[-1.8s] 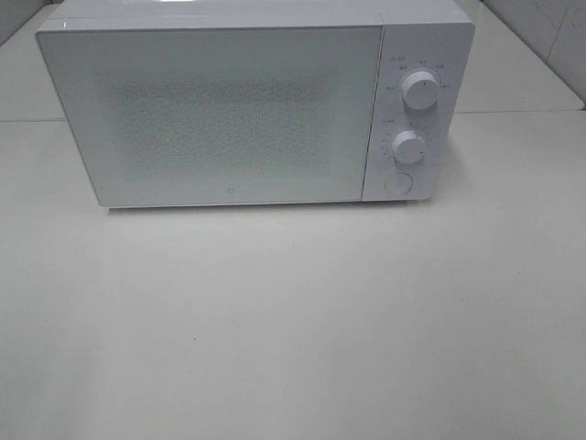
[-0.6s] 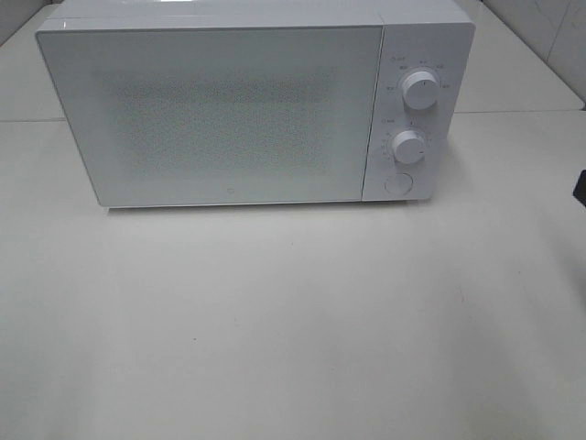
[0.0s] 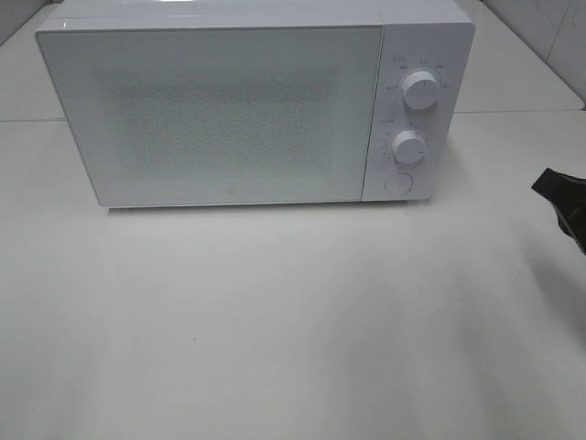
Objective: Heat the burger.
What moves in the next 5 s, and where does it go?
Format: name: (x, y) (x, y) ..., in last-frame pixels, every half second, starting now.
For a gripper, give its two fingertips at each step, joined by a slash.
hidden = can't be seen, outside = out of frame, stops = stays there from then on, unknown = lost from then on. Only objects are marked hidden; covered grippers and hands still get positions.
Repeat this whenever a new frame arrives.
white microwave door: (222, 117) (222, 117) (222, 117) (222, 117) (222, 117) (222, 117) (222, 117) (222, 117) (222, 117) (222, 117) (206, 142)
black robot gripper: (546, 171)/(535, 187) (515, 181)/(504, 191) (451, 203)/(445, 211) (410, 191)/(407, 198) (399, 190)/(397, 197) (398, 183)/(397, 190) (395, 180)/(394, 187) (393, 179)/(392, 186) stops

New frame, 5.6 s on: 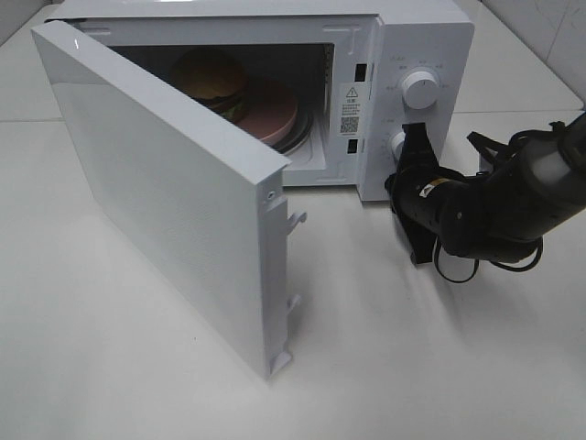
white microwave door: (176, 191) (165, 195) (154, 199) (143, 203) stops
black robot gripper: (389, 180)/(388, 187) (390, 180)/(389, 187) (390, 180)/(389, 188) (391, 181)/(390, 188) (407, 201)/(406, 208) (423, 221)/(423, 228) (432, 236)/(433, 243) (414, 233)/(417, 240) (375, 194)/(377, 207) (317, 151)/(320, 170) (283, 138)/(286, 160)

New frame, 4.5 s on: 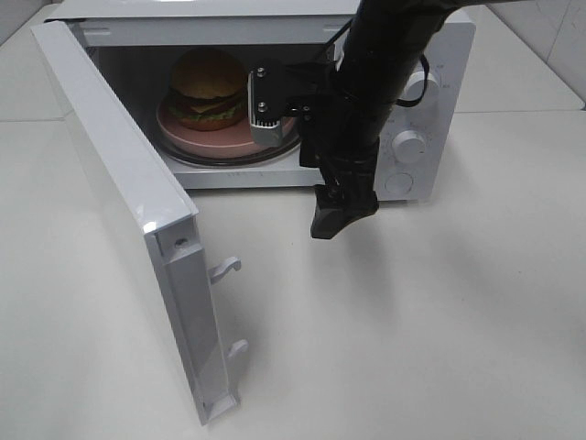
black robot gripper: (317, 151)/(320, 170) (283, 138)/(286, 160) (251, 131)/(253, 155) (237, 127)/(239, 151) (234, 127)/(236, 152) (234, 127)/(236, 152) (235, 128)/(236, 152) (236, 129)/(238, 154) (239, 130)/(240, 156) stops

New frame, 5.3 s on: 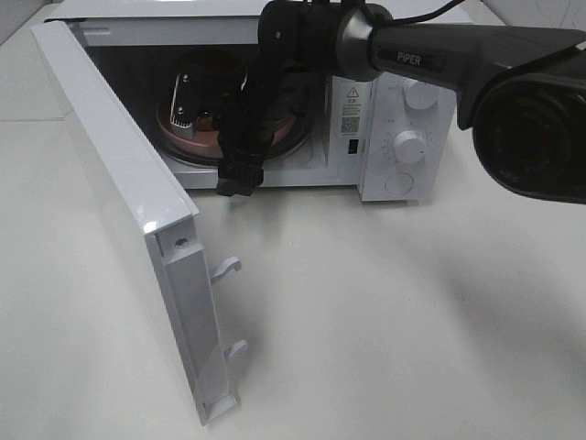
pink plate: (228, 116) (228, 116) (228, 117) (233, 121) (239, 125) (247, 132) (251, 142) (247, 138) (247, 138) (257, 137) (286, 134)
burger: (208, 90) (208, 90) (208, 90) (214, 94) (220, 97) (226, 103) (229, 115) (225, 110) (225, 107) (233, 101) (262, 95)
black robot gripper: (243, 133)/(244, 157) (245, 139)/(245, 155) (247, 145)/(248, 154) (251, 149)/(251, 158) (256, 152)/(256, 161) (266, 158)/(266, 167) (277, 167)/(277, 176) (279, 163)/(279, 172) (287, 165)/(287, 174) (305, 166)/(305, 178) (339, 171)/(339, 182)

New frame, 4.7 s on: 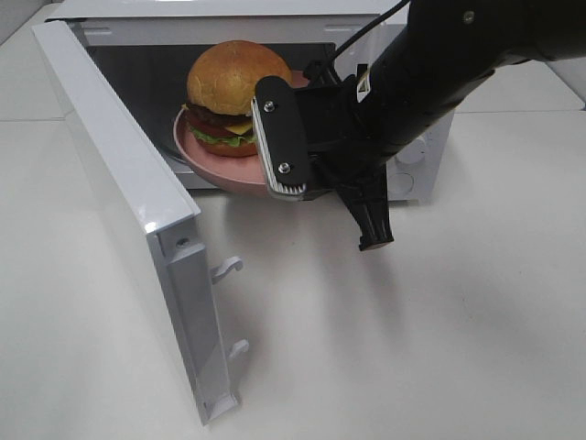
pink plate: (262, 136) (298, 133) (344, 146) (400, 166) (471, 181) (543, 187) (584, 183) hidden hidden hidden hidden
burger: (238, 99) (274, 93) (318, 101) (369, 114) (439, 124) (524, 130) (584, 133) hidden hidden hidden hidden
black robot gripper: (313, 167)/(313, 179) (353, 172)/(353, 184) (394, 195)/(395, 209) (429, 235)/(436, 256) (487, 252)/(491, 274) (522, 259)/(525, 282) outside outside outside outside outside

